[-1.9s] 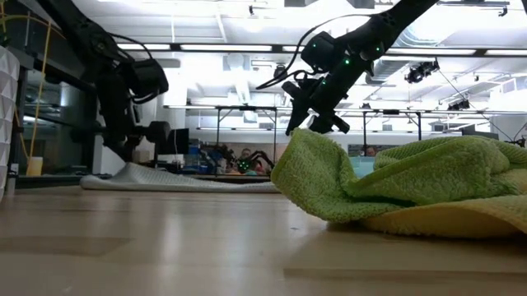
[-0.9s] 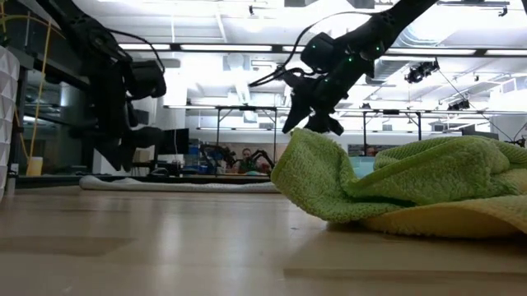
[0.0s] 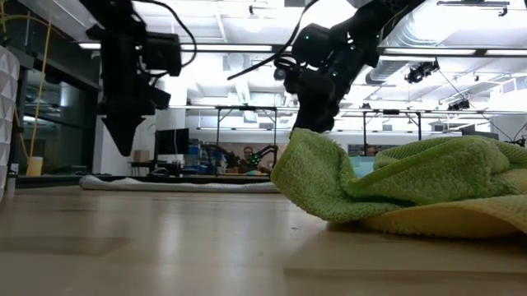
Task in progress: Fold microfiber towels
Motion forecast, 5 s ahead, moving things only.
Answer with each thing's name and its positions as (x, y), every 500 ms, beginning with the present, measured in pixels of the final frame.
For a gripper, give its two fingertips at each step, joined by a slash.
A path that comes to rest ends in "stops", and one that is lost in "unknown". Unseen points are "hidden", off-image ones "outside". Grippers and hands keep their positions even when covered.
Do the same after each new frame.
robot's left gripper: (123, 155)/(125, 156) (98, 172)/(96, 174) (100, 172)/(94, 175) (90, 181)/(82, 185) (85, 180)/(78, 183) (69, 188)/(62, 192) (72, 188)/(65, 191) (69, 189)/(67, 190) (77, 190)/(77, 190) (101, 155)/(101, 155) (103, 180)/(94, 184)
robot's right gripper: (292, 140)/(295, 146) (289, 138)/(293, 145) (288, 137)/(293, 144) (288, 138)/(293, 145) (288, 138)/(293, 145) (289, 140)/(294, 145) (300, 178)/(298, 175) (302, 191)/(300, 187) (315, 192)/(315, 192) stops

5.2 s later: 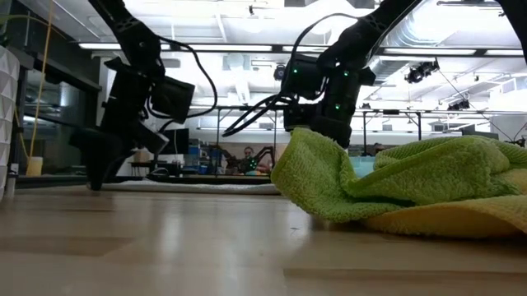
gray microfiber towel: (203, 187) (203, 187) (203, 187) (204, 187) (204, 187) (204, 187) (205, 185) (208, 179) (212, 173) stops
robot's left gripper: (104, 184)/(93, 189) (101, 186)/(91, 190) (85, 189)/(80, 191) (104, 167)/(96, 171) (96, 184)/(84, 188) (93, 190)/(87, 192) (83, 179)/(83, 179) (87, 154)/(87, 154) (108, 155)/(108, 155) (120, 154)/(120, 154) (123, 153)/(124, 153)
robot's right gripper: (313, 188)/(313, 188) (315, 189)/(315, 189) (315, 189)/(315, 189) (315, 189)/(315, 189) (315, 189)/(315, 189) (315, 189)/(315, 189) (325, 188)/(325, 188) (304, 154)/(304, 154) (310, 160)/(310, 160) stops

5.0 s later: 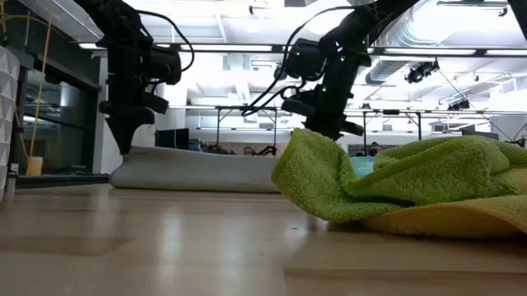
gray microfiber towel: (215, 173) (215, 178) (214, 183) (214, 185) (214, 185) (214, 185) (220, 186) (234, 188) (240, 188) stops
robot's left gripper: (123, 153)/(124, 153) (122, 149)/(124, 152) (153, 149)/(156, 148) (191, 133)/(195, 128) (180, 152)/(183, 150) (188, 142)/(188, 142) (212, 64)/(212, 64) (203, 31)/(203, 31) (186, 77)/(186, 77) (162, 155)/(162, 155) (155, 164)/(155, 164)
robot's right gripper: (312, 161)/(312, 161) (310, 159)/(316, 160) (286, 149)/(294, 155) (293, 155)/(305, 160) (289, 157)/(301, 161) (297, 170)/(297, 170) (302, 186)/(302, 186) (317, 195)/(317, 195) (355, 143)/(355, 143) (348, 141)/(354, 147) (324, 175)/(360, 201)

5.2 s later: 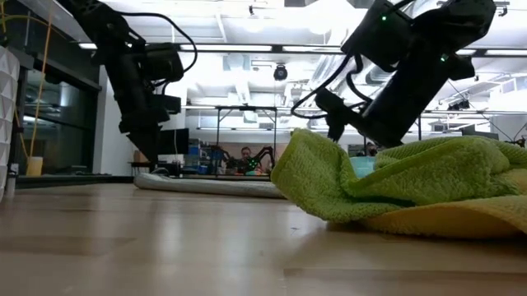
gray microfiber towel: (240, 188) (240, 188) (240, 188) (265, 187) (284, 185) (282, 179) (274, 178) (266, 177) (255, 176) (252, 178) (249, 181)
robot's left gripper: (155, 164)/(155, 164) (156, 163)/(156, 163) (157, 163)/(157, 163) (180, 129)/(180, 129) (207, 71)/(207, 71) (229, 26)/(229, 26) (194, 120)/(194, 120) (192, 171)/(192, 171) stops
robot's right gripper: (318, 181)/(353, 207) (318, 184)/(353, 208) (313, 186)/(342, 209) (338, 199)/(340, 200) (407, 157)/(407, 157) (336, 128)/(336, 128) (292, 125)/(292, 125) (268, 137)/(268, 137) (251, 144)/(251, 144) (251, 146)/(252, 148) (232, 95)/(239, 118)

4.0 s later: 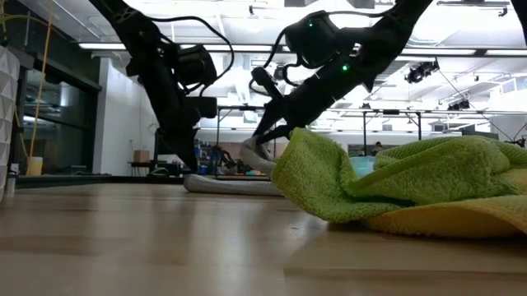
gray microfiber towel: (255, 176) (252, 178) (249, 181) (245, 183) (245, 183) (245, 183) (245, 183) (245, 183) (244, 177) (238, 177) (232, 181)
robot's left gripper: (195, 171)/(195, 171) (196, 170)/(196, 170) (196, 170)/(196, 170) (214, 125)/(214, 125) (220, 149)/(227, 141) (213, 179)/(226, 171) (217, 186)/(231, 177) (228, 178)/(232, 175) (230, 138)/(230, 138) (214, 142)/(214, 142) (195, 166)/(199, 165)
robot's right gripper: (251, 144)/(251, 144) (251, 146)/(252, 148) (232, 95)/(239, 118) (249, 88)/(261, 110) (305, 88)/(321, 102) (310, 93)/(325, 106) (309, 92)/(325, 106) (310, 93)/(326, 106) stops

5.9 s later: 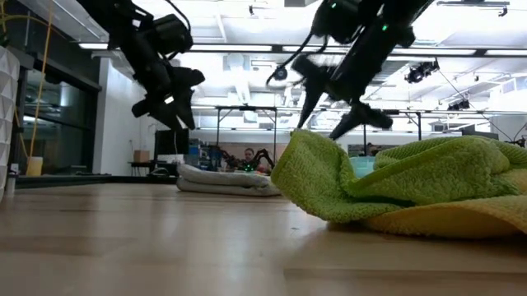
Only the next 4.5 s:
gray microfiber towel: (231, 183) (231, 183) (231, 183) (249, 178) (327, 153) (363, 135) (372, 139) (382, 144) (389, 148) (386, 149)
robot's left gripper: (183, 133)/(193, 129) (186, 133)/(195, 128) (187, 133)/(197, 127) (202, 98)/(210, 90) (199, 69)/(207, 59) (201, 69)/(209, 57) (204, 66)/(212, 54) stops
robot's right gripper: (299, 130)/(322, 146) (264, 173)/(285, 192) (267, 182)/(285, 199) (281, 173)/(282, 173) (352, 123)/(352, 123) (391, 93)/(391, 93) (419, 110)/(419, 110) (405, 124)/(405, 124) (390, 134)/(390, 134) (388, 144)/(388, 144)

